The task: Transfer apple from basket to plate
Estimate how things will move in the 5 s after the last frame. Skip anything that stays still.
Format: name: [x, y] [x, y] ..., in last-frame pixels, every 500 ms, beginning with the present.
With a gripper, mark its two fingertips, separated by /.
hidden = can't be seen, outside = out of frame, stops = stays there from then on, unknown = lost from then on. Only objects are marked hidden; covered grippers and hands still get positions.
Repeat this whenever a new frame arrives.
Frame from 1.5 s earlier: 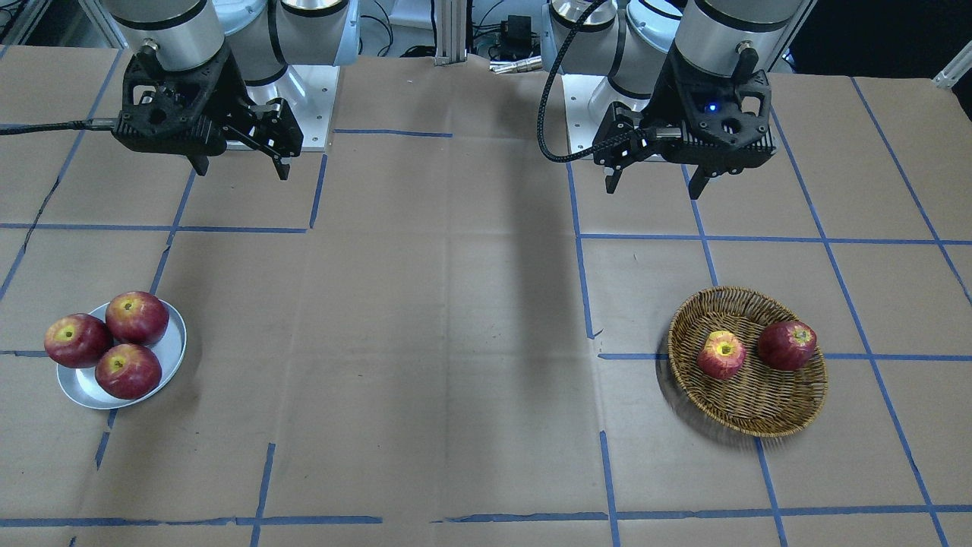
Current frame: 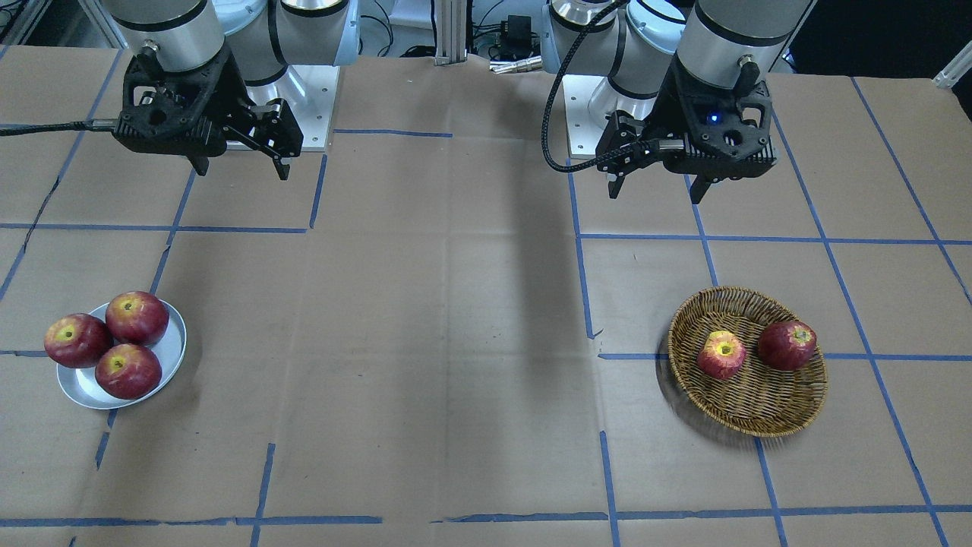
red-yellow apple: [721, 356] [721, 356] [721, 356] [721, 356] [721, 356] [721, 356] [721, 356] [721, 356] [718, 355] [645, 348] [572, 340]
robot's left gripper: [689, 201]/[615, 195] [726, 230]/[653, 216] [781, 309]/[712, 288] [778, 338]/[717, 319] [761, 347]/[704, 326] [748, 366]/[695, 343] [748, 368]/[696, 345] [739, 367]/[690, 345] [730, 369]/[694, 353] [706, 371]/[674, 360] [588, 348]/[556, 344]

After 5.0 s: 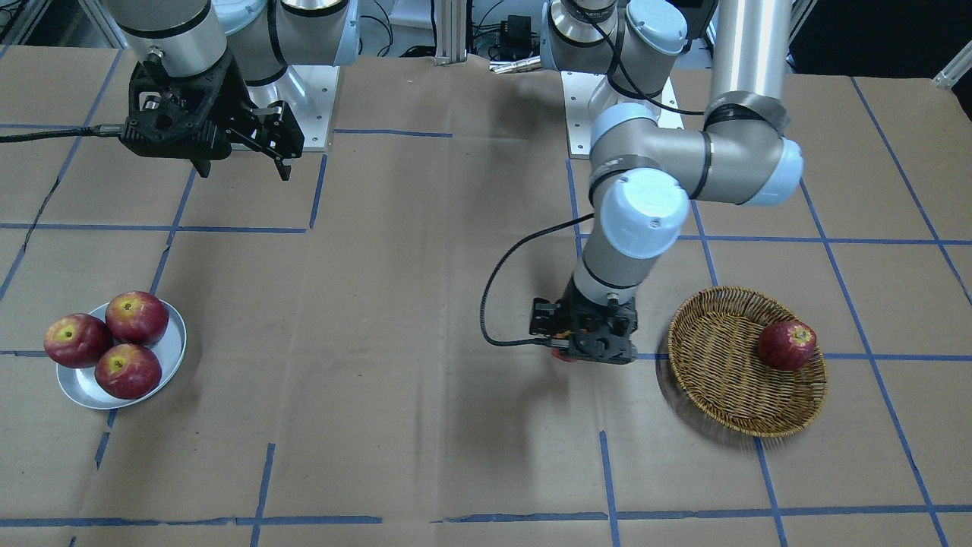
red-yellow apple: [571, 340] hidden hidden hidden hidden hidden hidden hidden hidden [440, 346] [440, 346]
robot's left gripper: [586, 347]/[554, 343] [496, 342]/[464, 341] [457, 351]/[425, 350] [455, 351]/[424, 351] [457, 351]/[422, 350] [463, 349]/[416, 348] [468, 342]/[411, 340] [535, 297]/[466, 284] [682, 213]/[603, 196] [685, 176]/[609, 159] [675, 163]/[602, 146]
robot's right gripper: [284, 176]/[211, 173] [284, 176]/[211, 173] [284, 176]/[211, 173] [285, 176]/[212, 173] [285, 176]/[211, 173] [284, 176]/[211, 173] [284, 175]/[211, 172] [283, 175]/[209, 173] [275, 177]/[200, 175] [332, 222]/[258, 217] [437, 288]/[371, 281]

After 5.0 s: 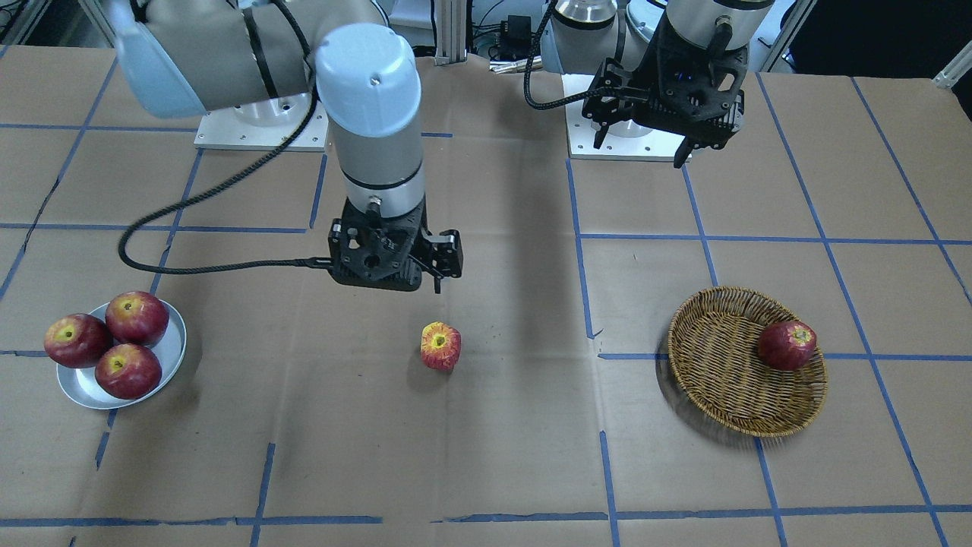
red-yellow apple: [440, 346] hidden hidden hidden hidden hidden hidden [63, 307] [81, 317] [86, 323] [88, 327]
robot's left gripper: [675, 163]/[603, 146] [681, 173]/[608, 157] [672, 175]/[602, 159] [667, 178]/[598, 163] stops
robot's right gripper: [438, 289]/[372, 282] [470, 330]/[410, 322] [462, 348]/[407, 340] [460, 358]/[409, 350] [451, 362]/[421, 358] [408, 345]/[372, 341] [223, 322]/[182, 323] [88, 315]/[47, 320] [110, 325]/[75, 331] [109, 333]/[73, 338] [112, 336]/[75, 342]

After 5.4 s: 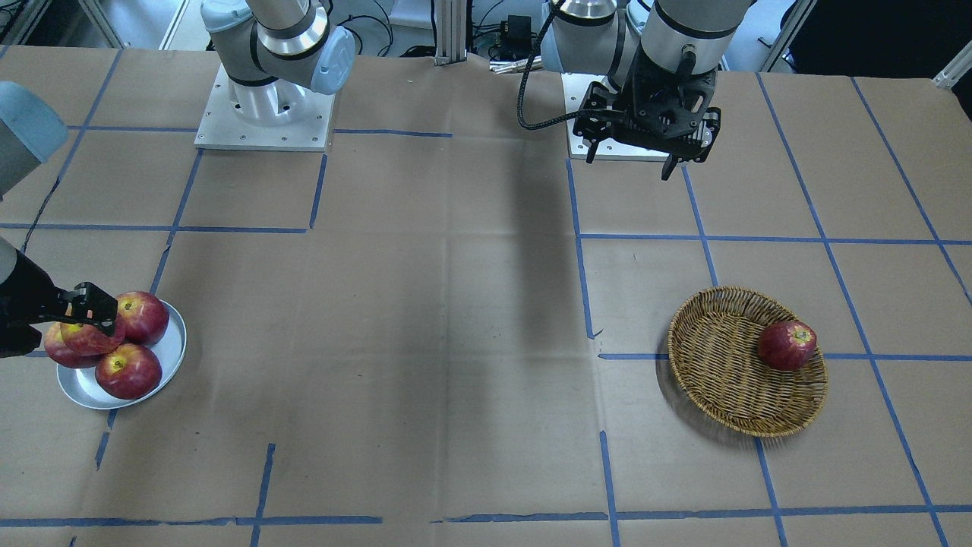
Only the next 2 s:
robot's right gripper: [109, 332]/[40, 342] [122, 291]/[45, 302] [243, 207]/[168, 209] [291, 176]/[217, 177] [279, 179]/[204, 178]

